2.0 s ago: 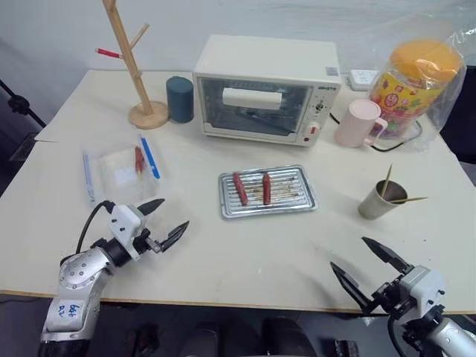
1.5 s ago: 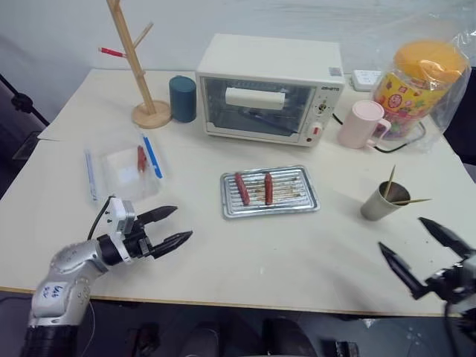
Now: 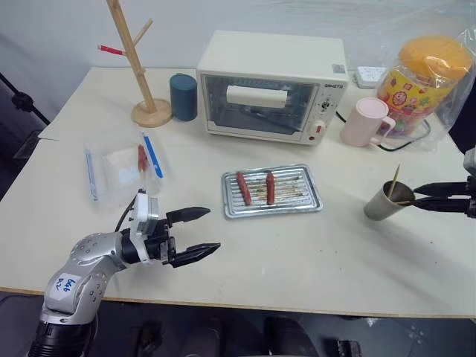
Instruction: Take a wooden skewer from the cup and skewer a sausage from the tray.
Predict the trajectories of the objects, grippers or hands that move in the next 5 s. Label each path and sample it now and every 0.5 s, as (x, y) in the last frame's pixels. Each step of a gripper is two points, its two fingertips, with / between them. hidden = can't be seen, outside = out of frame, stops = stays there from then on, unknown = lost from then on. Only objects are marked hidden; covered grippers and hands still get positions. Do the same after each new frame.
wooden skewer: (402, 203) (407, 193) (441, 157) (308, 174) (266, 187) (260, 190) (260, 193) (215, 202) (159, 206) (156, 208) (162, 208)
left gripper: (210, 210)/(221, 244) (210, 208)/(222, 242) (218, 206)/(227, 239) (242, 183)/(249, 219) (247, 174)/(253, 204) (254, 187)/(257, 199) (254, 192)/(256, 199) (210, 202)/(212, 207) (157, 205)/(159, 209) (153, 208)/(156, 211) (160, 208)/(162, 211)
right gripper: (414, 190)/(411, 202) (418, 182)/(418, 186) outside (339, 152)/(340, 156) (296, 167)/(297, 171) (290, 171)/(291, 176) (289, 174)/(289, 178) (318, 197)/(315, 219) (347, 234)/(338, 266) (303, 190)/(286, 214) (273, 185)/(257, 198)

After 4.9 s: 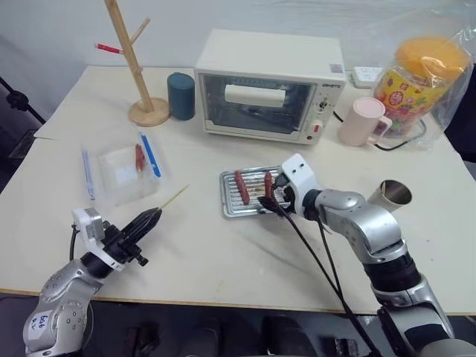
wooden skewer: (162, 208) (164, 208) (165, 208) (166, 208) (167, 208) (168, 208) (167, 210) (167, 210) (167, 210) (171, 212) (182, 216)
red sausage: (269, 188) (265, 188) (266, 186) (259, 184) (258, 184) (259, 184) (254, 186) (252, 186) (252, 186) (253, 191) (256, 204)
left gripper: (160, 208)/(162, 211) (162, 208)/(164, 212) (163, 208)/(165, 212) (164, 209)/(166, 213) (165, 208)/(167, 212) (166, 208)/(169, 212) (165, 210)/(168, 214) (166, 210)/(168, 214) (166, 210)/(168, 213) (169, 211)/(171, 215) (176, 215)/(177, 220)
right gripper: (274, 184)/(257, 198) (270, 185)/(257, 200) (269, 187)/(260, 198) (270, 187)/(264, 196) (269, 187)/(263, 196) (273, 186)/(266, 196) (269, 179)/(260, 190) (265, 182)/(251, 196) (262, 187)/(250, 198) (262, 192)/(256, 201) (267, 202)/(263, 212)

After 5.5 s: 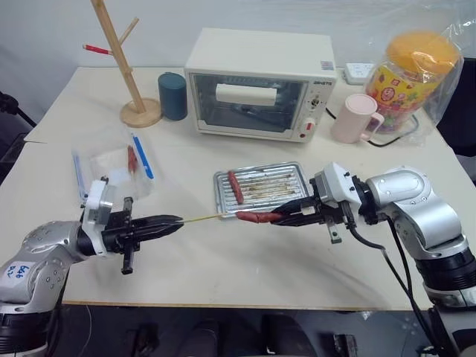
wooden skewer: (192, 220) (201, 222) (206, 221) (204, 223) (204, 224) (201, 225) (202, 221) (208, 222) (214, 222) (217, 222) (189, 205)
red sausage: (259, 217) (260, 219) (260, 221) (260, 221) (261, 221) (263, 220) (263, 219) (262, 220) (253, 221) (245, 221) (218, 196)
left gripper: (183, 219)/(184, 224) (191, 221)/(191, 226) (196, 219)/(197, 224) (194, 221)/(194, 226) (193, 222)/(193, 227) (191, 222)/(191, 227) (193, 219)/(193, 225) (198, 220)/(199, 225) (205, 220)/(205, 225) (207, 219)/(208, 225) (178, 206)/(181, 211)
right gripper: (271, 212)/(271, 223) (272, 214)/(271, 225) (272, 215)/(271, 227) (272, 216)/(271, 227) (273, 216)/(272, 228) (274, 216)/(274, 227) (274, 215)/(274, 226) (273, 216)/(272, 227) (266, 215)/(265, 227) (257, 215)/(257, 226) (282, 181)/(283, 227)

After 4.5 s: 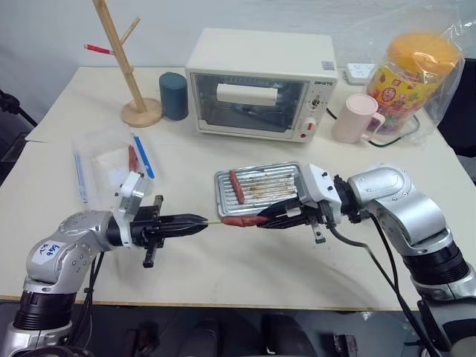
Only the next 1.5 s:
wooden skewer: (217, 222) (189, 205) (82, 154) (111, 177)
red sausage: (245, 221) (218, 196) (91, 129) (115, 162)
left gripper: (207, 219)/(208, 225) (178, 206)/(181, 211) (78, 160)/(82, 161) (83, 160)/(93, 158)
right gripper: (257, 215)/(257, 226) (282, 181)/(283, 227) (311, 167)/(290, 211) (312, 169)/(288, 208)

